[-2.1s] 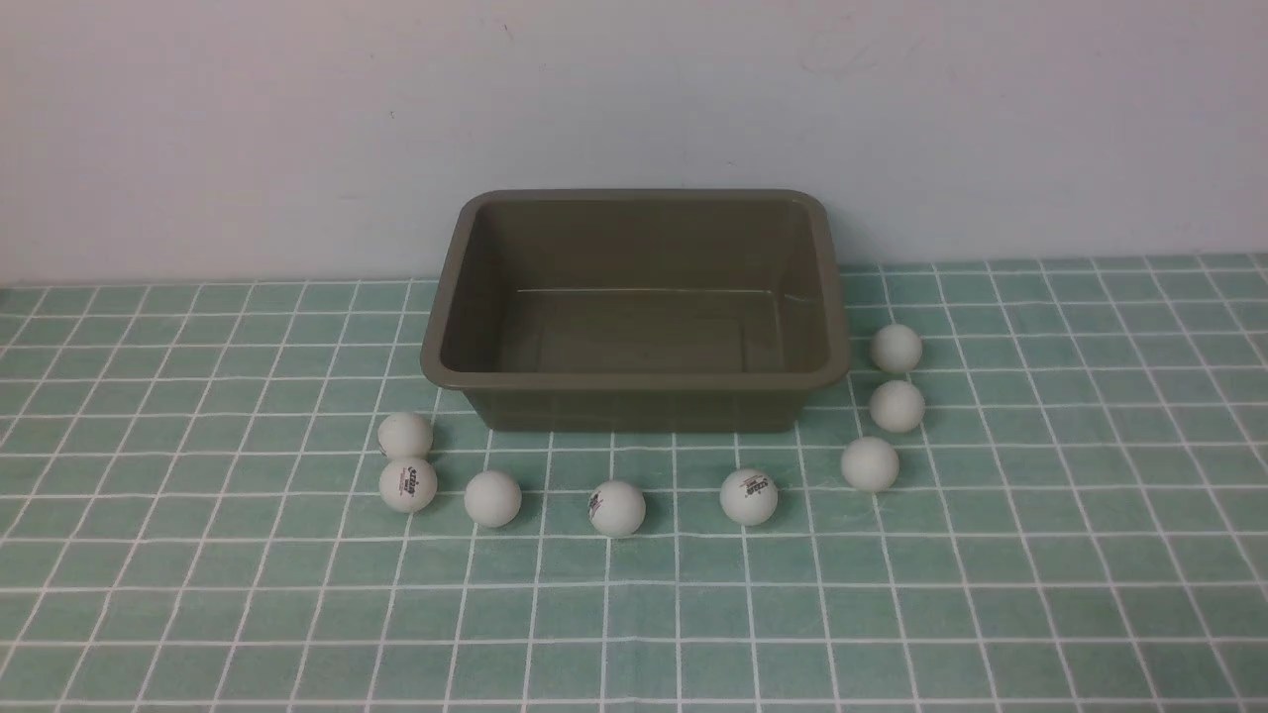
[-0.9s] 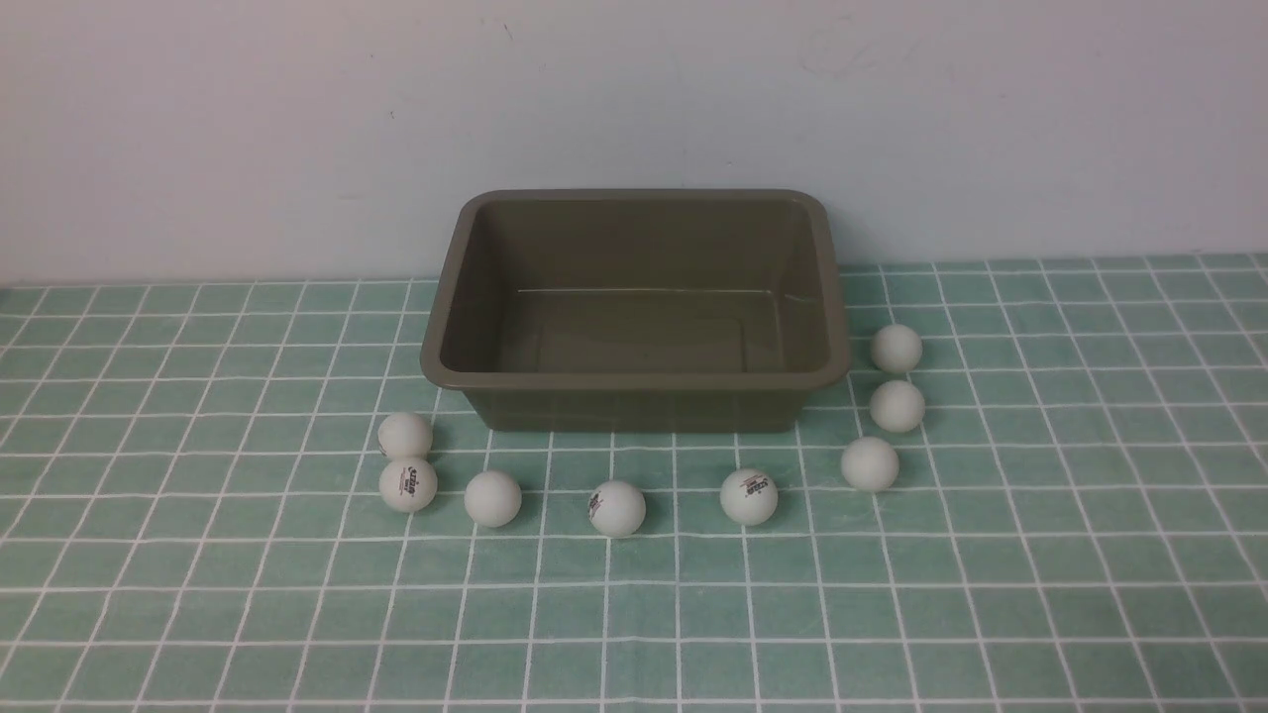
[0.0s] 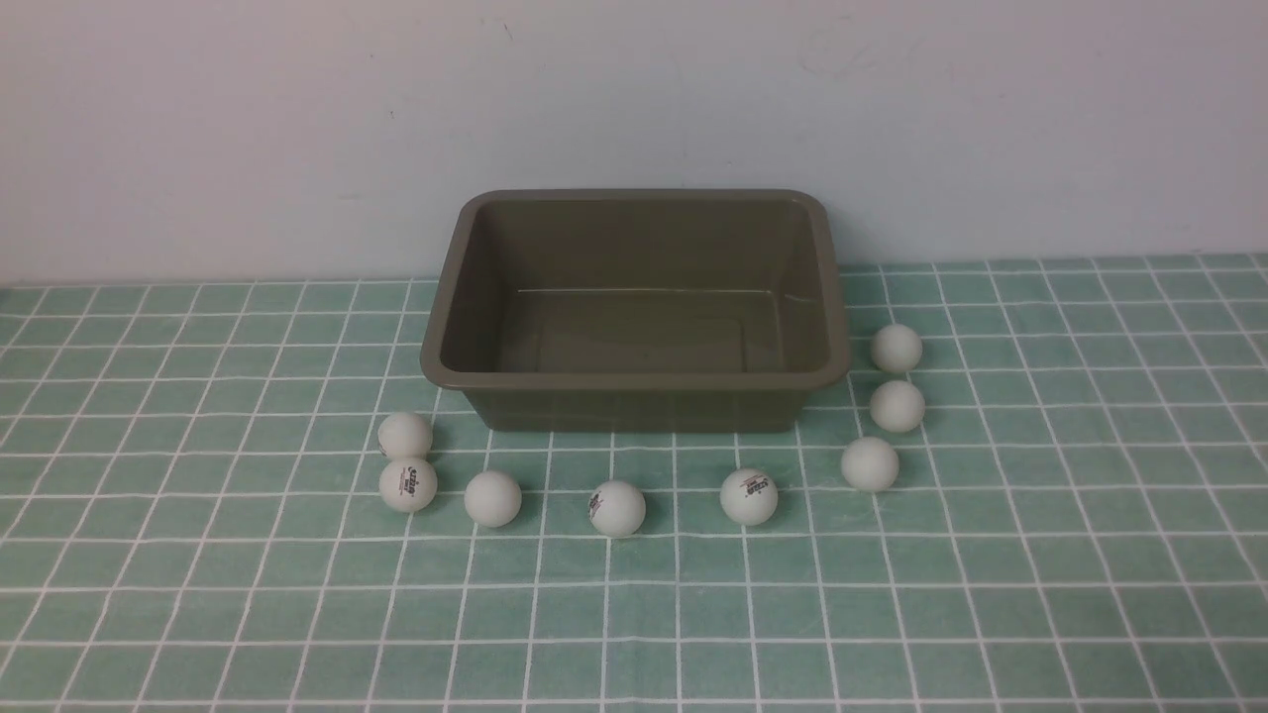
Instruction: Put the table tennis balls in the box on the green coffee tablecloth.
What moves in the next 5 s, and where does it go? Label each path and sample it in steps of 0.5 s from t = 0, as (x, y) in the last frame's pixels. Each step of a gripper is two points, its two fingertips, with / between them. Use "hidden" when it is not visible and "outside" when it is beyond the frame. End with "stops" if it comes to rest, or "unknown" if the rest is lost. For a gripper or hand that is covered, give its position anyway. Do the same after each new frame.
robot's left gripper: outside outside outside outside (42, 702)/(127, 702) (31, 636)/(65, 606) (35, 628)/(75, 602) (142, 558)/(221, 583) (203, 415)/(270, 441) (285, 419)/(336, 446) (331, 448)/(377, 468)

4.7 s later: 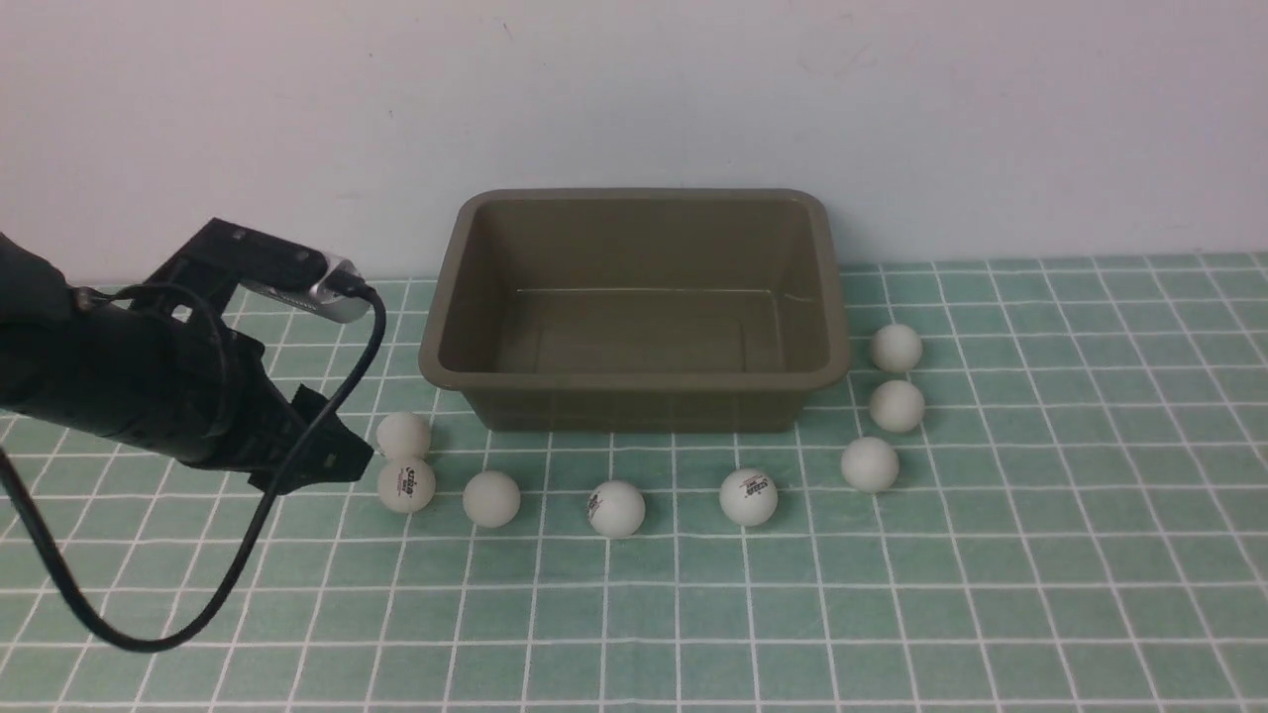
white table tennis ball with logo: (408, 483) (408, 483) (408, 483) hidden hidden hidden (491, 236) (501, 269) (513, 310) (525, 351) (525, 351)
robot's left gripper: (309, 434)/(356, 459) (338, 448)/(385, 467) (391, 446)/(437, 466) (385, 438)/(433, 457) (396, 479)/(434, 491) (422, 446)/(459, 459) (486, 245)/(519, 260) (405, 248)/(453, 265) (258, 337)/(312, 348) (310, 346)/(349, 374) (363, 388)/(389, 425)

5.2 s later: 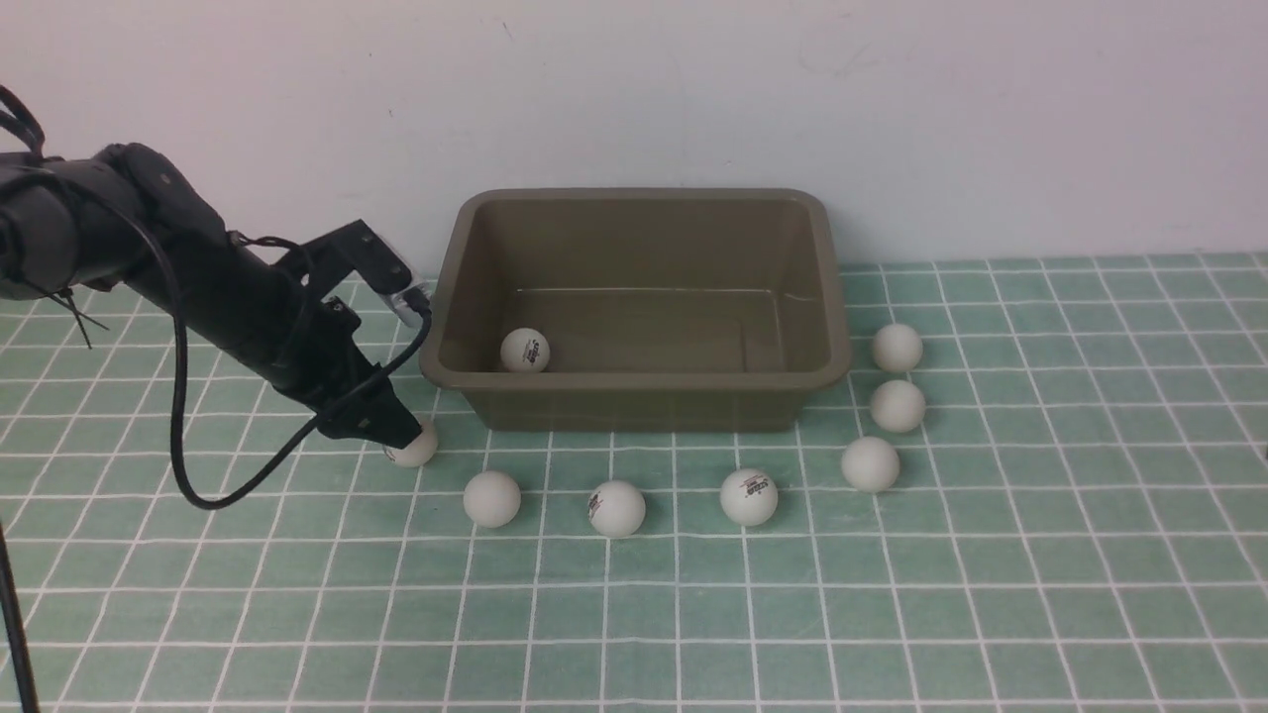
white table tennis ball: (410, 440) hidden hidden (549, 295) (572, 376) (586, 391) (577, 389) (569, 388) (573, 388) (573, 388) hidden
white table tennis ball: (491, 499) (491, 499) (491, 499) (491, 499) (491, 499) (491, 499) (491, 499) (491, 499) hidden (571, 422) (634, 292)
robot's left gripper: (373, 399)/(397, 435) (401, 420)/(424, 452) (361, 347)/(383, 370) (539, 278)/(558, 307) (393, 173)/(445, 193) (311, 292)/(341, 296) (424, 472)/(470, 493) (459, 473)/(513, 498) (496, 482)/(534, 501) (549, 284)/(588, 315) (541, 211)/(604, 243)

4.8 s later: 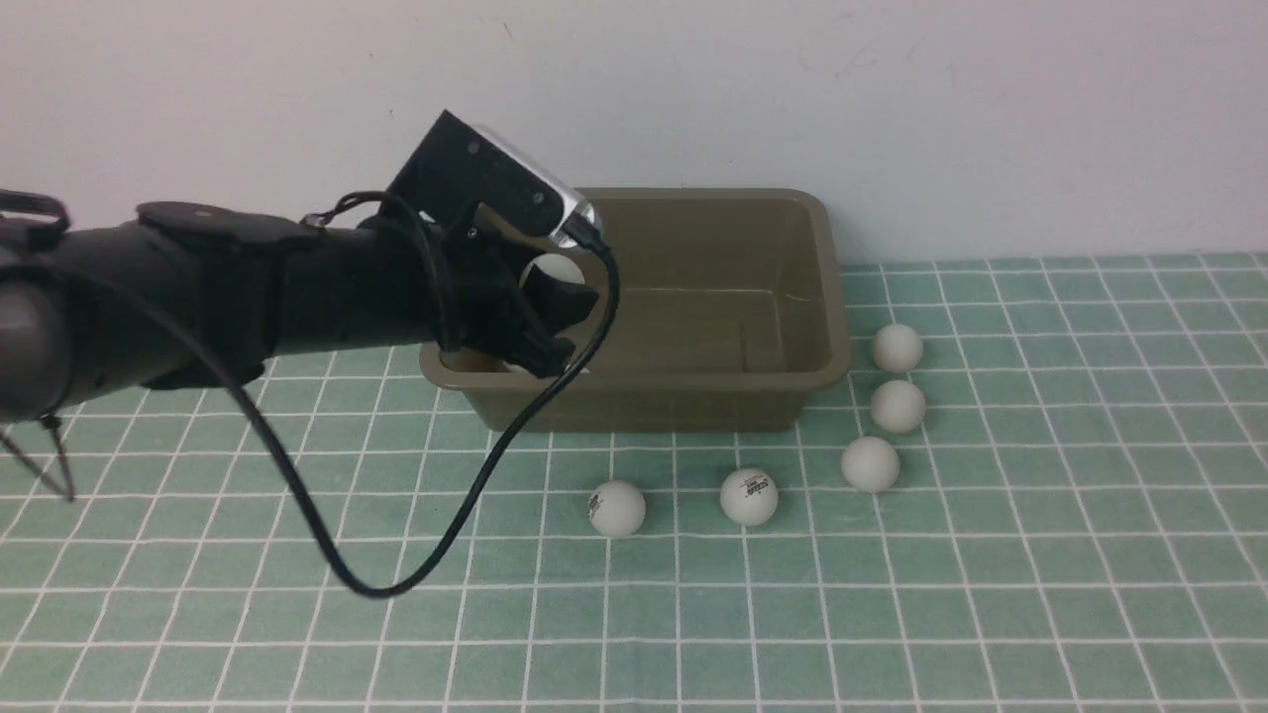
white table tennis ball: (555, 283) (753, 305) (729, 287) (698, 290) (672, 293) (684, 295) (691, 295) (695, 295) (688, 295) (691, 295) (704, 295)
white table tennis ball with logo: (616, 509) (616, 509) (616, 509) (616, 509) hidden hidden hidden (510, 342) (571, 305) (628, 292) (656, 294)
robot's left gripper: (565, 261)/(617, 294) (510, 252)/(564, 285) (542, 514)/(599, 541) (602, 499)/(663, 530) (612, 499)/(653, 520) (618, 255)/(662, 293) (506, 251)/(565, 287) (534, 272)/(599, 311) (295, 318)/(382, 373) (249, 321)/(346, 366) (252, 322)/(349, 367)
robot's right gripper: outside outside outside outside outside outside outside outside (1238, 370)/outside (1022, 192)/(1085, 183) (912, 201)/(953, 193)

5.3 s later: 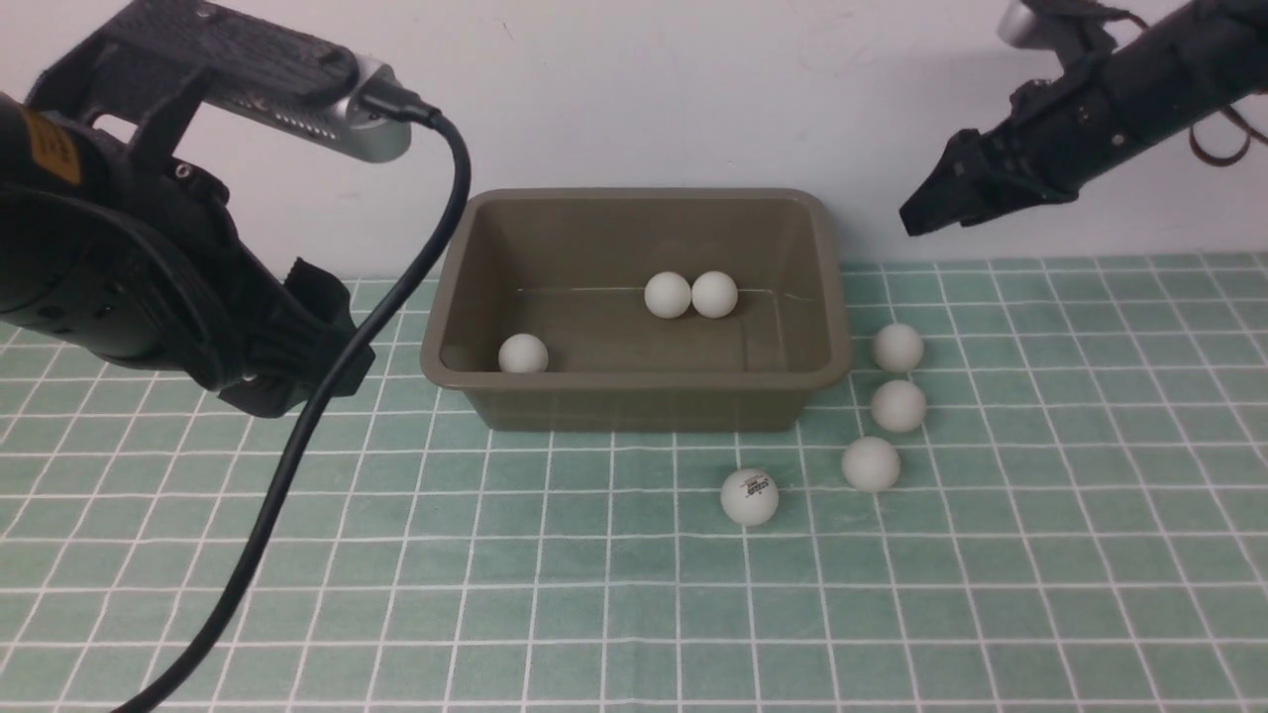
white table tennis ball: (896, 349) (896, 349) (896, 349) (899, 348) (867, 310) (781, 253) (762, 324) (763, 335) (756, 322) (761, 330) (754, 336)
robot's left gripper: (253, 322)/(350, 367) (254, 323)/(351, 367) (254, 323)/(351, 367) (254, 317)/(352, 361) (255, 317)/(352, 361) (257, 312)/(354, 356) (259, 307)/(356, 350) (265, 300)/(363, 342) (266, 299)/(364, 341) (263, 313)/(361, 355) (263, 314)/(361, 356)
robot's right gripper: (933, 226)/(978, 213) (884, 301)/(926, 288) (854, 357)/(889, 347) (833, 203)/(866, 195) (734, 260)/(760, 246) (741, 191)/(784, 170) (915, 70)/(962, 39) (1004, 40)/(1063, 16) (932, 342)/(985, 328) (892, 362)/(952, 344) (880, 400)/(938, 381)

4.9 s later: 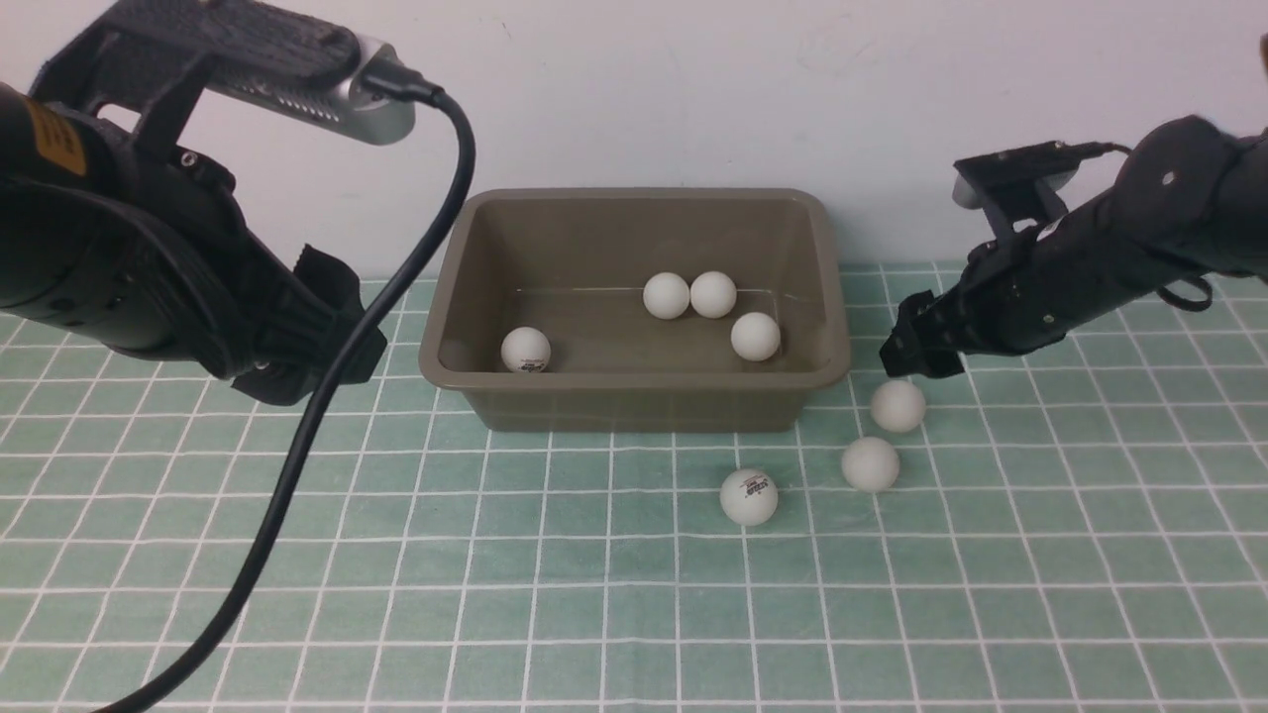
white table tennis ball: (897, 406) (897, 406) (907, 382) (844, 293) (767, 303) hidden (596, 392) stops
white table tennis ball: (870, 463) (870, 463) (870, 463) (870, 463) (870, 463) (870, 463) (870, 463) hidden hidden hidden (753, 218)
robot's left gripper: (263, 314)/(361, 356) (263, 314)/(361, 356) (263, 314)/(361, 356) (266, 307)/(364, 349) (264, 313)/(361, 355) (264, 313)/(362, 355) (269, 300)/(367, 342) (269, 300)/(367, 342) (275, 302)/(373, 343) (283, 307)/(379, 347) (330, 333)/(422, 369)
robot's right gripper: (881, 394)/(939, 375) (876, 409)/(930, 391) (891, 379)/(926, 367) (837, 285)/(871, 268) (759, 287)/(788, 267) (826, 200)/(876, 165) (911, 313)/(944, 287) (864, 448)/(918, 422) (849, 483)/(901, 462) (878, 317)/(920, 298) (734, 248)/(765, 233)

